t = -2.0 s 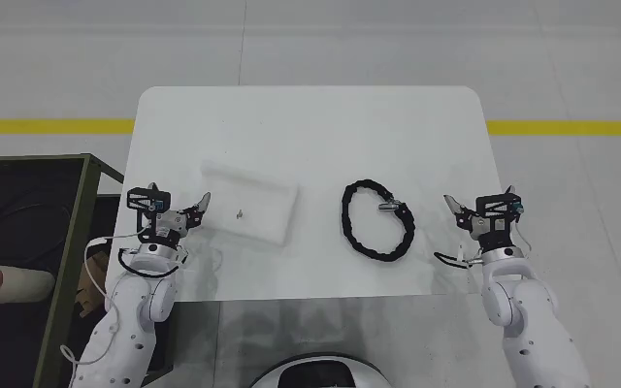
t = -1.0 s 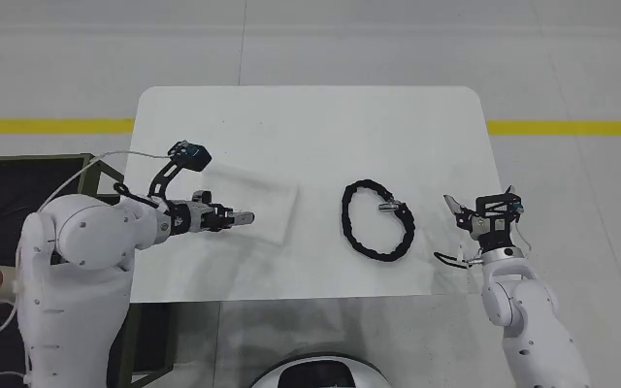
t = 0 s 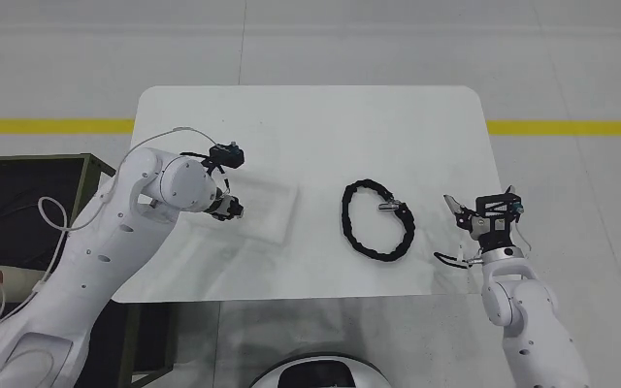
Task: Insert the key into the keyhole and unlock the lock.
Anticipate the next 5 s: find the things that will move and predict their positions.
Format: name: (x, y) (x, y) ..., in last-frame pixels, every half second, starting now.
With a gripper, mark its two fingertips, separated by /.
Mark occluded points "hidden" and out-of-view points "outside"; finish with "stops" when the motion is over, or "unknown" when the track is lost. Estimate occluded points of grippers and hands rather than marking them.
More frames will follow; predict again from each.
small silver key: (240, 214) (239, 214) (237, 210) (237, 192) (241, 181) stops
black chain lock with silver cylinder: (377, 220) (377, 220) (377, 220) (377, 220) (377, 220) (377, 220) (378, 220) (378, 220) (378, 219) (370, 223) (362, 226)
robot's left gripper: (229, 209)/(245, 214) (234, 209)/(243, 212) (236, 210)/(236, 210) (235, 187)/(235, 187) (234, 181)/(234, 181) stops
robot's right gripper: (443, 197)/(507, 189) (443, 197)/(507, 189) (443, 197)/(507, 189) (443, 197)/(507, 189) (443, 197)/(507, 189) (402, 212)/(455, 179) (382, 238)/(415, 196) (387, 226)/(420, 192) (399, 216)/(405, 210) (394, 215)/(395, 214) (388, 220)/(388, 220)

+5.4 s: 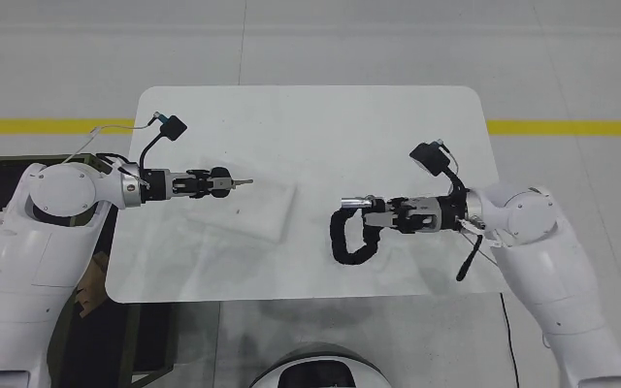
small silver key: (241, 181) (241, 181) (270, 212) (290, 203) (293, 203) (301, 207) (307, 209) (305, 208) (304, 206) (301, 203) (299, 204)
black chain lock with silver cylinder: (356, 229) (375, 204) (367, 222) (367, 221) (358, 245) (352, 240) (347, 238) (342, 236) (333, 235) (329, 235) (328, 233)
robot's left gripper: (233, 181)/(233, 181) (233, 181)/(233, 181) (262, 206)/(262, 206) (282, 201)/(282, 201) (287, 206)/(287, 206) (296, 206)/(296, 206) (298, 205)/(298, 205) (299, 206)/(299, 206) (298, 201)/(298, 201) stops
robot's right gripper: (362, 220)/(362, 219) (380, 190)/(379, 190) (365, 205)/(364, 206) (368, 201)/(367, 201) (360, 219)/(359, 220) (348, 221)/(347, 222) (348, 222)/(347, 222) (344, 223)/(343, 223) (331, 225)/(330, 225) stops

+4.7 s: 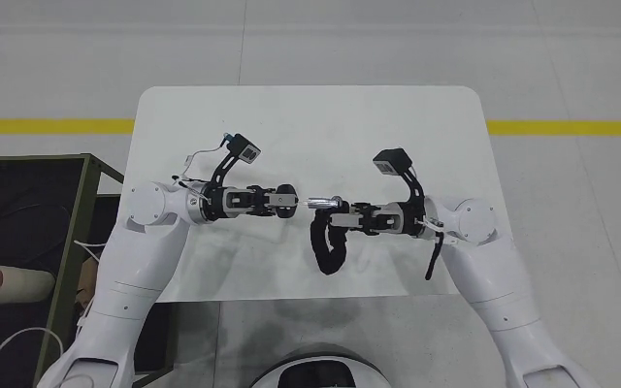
small silver key: (300, 202) (299, 205) (299, 208) (297, 207) (293, 196) (286, 163) (285, 154) (304, 184) (316, 203) (321, 212) (318, 210)
black chain lock with silver cylinder: (329, 234) (328, 233) (327, 237) (330, 234) (344, 226) (357, 232) (347, 230) (345, 227) (354, 236) (362, 241) (362, 240)
robot's left gripper: (298, 199)/(298, 199) (300, 202)/(300, 202) (303, 207)/(303, 207) (300, 204)/(300, 204) (293, 196)/(293, 197) (289, 167)/(289, 167) (286, 159)/(286, 160) (305, 187)/(305, 188) (316, 200)/(316, 200) (323, 214)/(323, 215) (323, 217)/(323, 217)
robot's right gripper: (328, 221)/(328, 220) (326, 224)/(326, 224) (325, 228)/(325, 227) (331, 218)/(331, 218) (340, 219)/(339, 219) (365, 211)/(364, 212) (352, 209)/(351, 209) (345, 213)/(345, 213) (351, 221)/(350, 222) (363, 226)/(362, 227) (360, 233)/(359, 234)

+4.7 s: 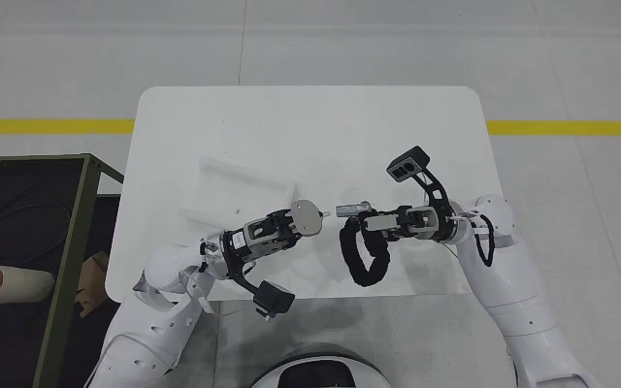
small silver key: (322, 214) (315, 206) (299, 190) (270, 175) (263, 171) (229, 170) (214, 173) (207, 177) (210, 188) (216, 202) (223, 210)
robot's left gripper: (323, 215)/(323, 216) (322, 215)/(322, 215) (296, 189)/(296, 189) (263, 170)/(263, 171) (264, 170)/(264, 171) (215, 161)/(216, 162) (215, 161)/(215, 161) (207, 166)/(208, 167) (210, 198)/(211, 198) (209, 211)/(210, 211) (226, 209)/(226, 209)

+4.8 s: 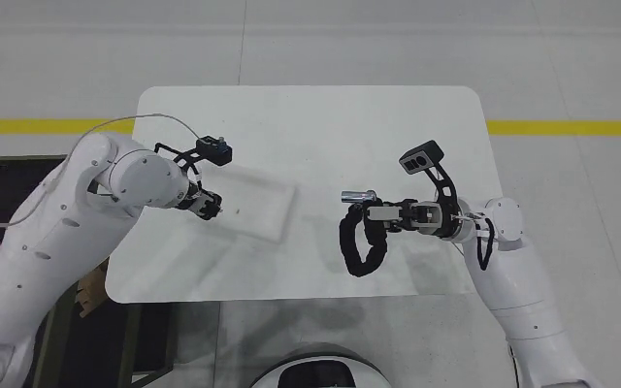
small silver key: (219, 210) (227, 210) (236, 210) (242, 210) (243, 210) (241, 209) (239, 208) (238, 208) (236, 206) (262, 185) (273, 202)
robot's left gripper: (219, 210)/(219, 210) (230, 210)/(230, 211) (236, 210)/(236, 210) (239, 209)/(239, 209) (222, 194)/(254, 212) (211, 186)/(254, 209) (225, 197)/(240, 206) (232, 198)/(243, 204) (236, 198)/(236, 199) (258, 180)/(259, 180) (267, 196)/(267, 196)
robot's right gripper: (364, 215)/(363, 216) (364, 215)/(363, 216) (364, 215)/(363, 216) (364, 215)/(363, 216) (364, 215)/(363, 216) (364, 215)/(363, 216) (364, 215)/(363, 216) (364, 215)/(363, 216) (364, 215)/(363, 216) (364, 215)/(363, 216) (379, 212)/(378, 213)

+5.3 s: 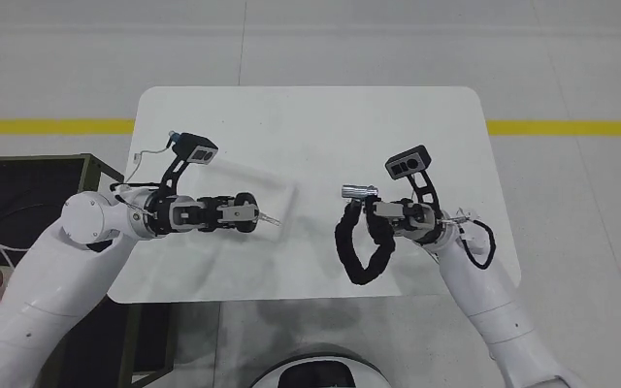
small silver key: (268, 219) (277, 207) (278, 200) (285, 206) (291, 212) (292, 215) (292, 218) (292, 221) (292, 225) (284, 215) (284, 220)
black chain lock with silver cylinder: (365, 233) (337, 235) (332, 238) (326, 242) (321, 246) (321, 247) stops
robot's left gripper: (260, 211)/(259, 211) (267, 201)/(267, 201) (269, 195)/(269, 195) (280, 204)/(279, 204) (282, 206)/(282, 206) (286, 209)/(286, 209) (285, 215)/(284, 215) (286, 219)/(286, 219) (286, 222)/(286, 222) (271, 213)/(252, 209) (273, 216)/(262, 214)
robot's right gripper: (370, 211)/(368, 211) (342, 219)/(341, 219) (331, 229)/(330, 229) (323, 236)/(323, 236) (322, 237)/(321, 237) (322, 236)/(321, 236) (321, 241)/(320, 241) stops

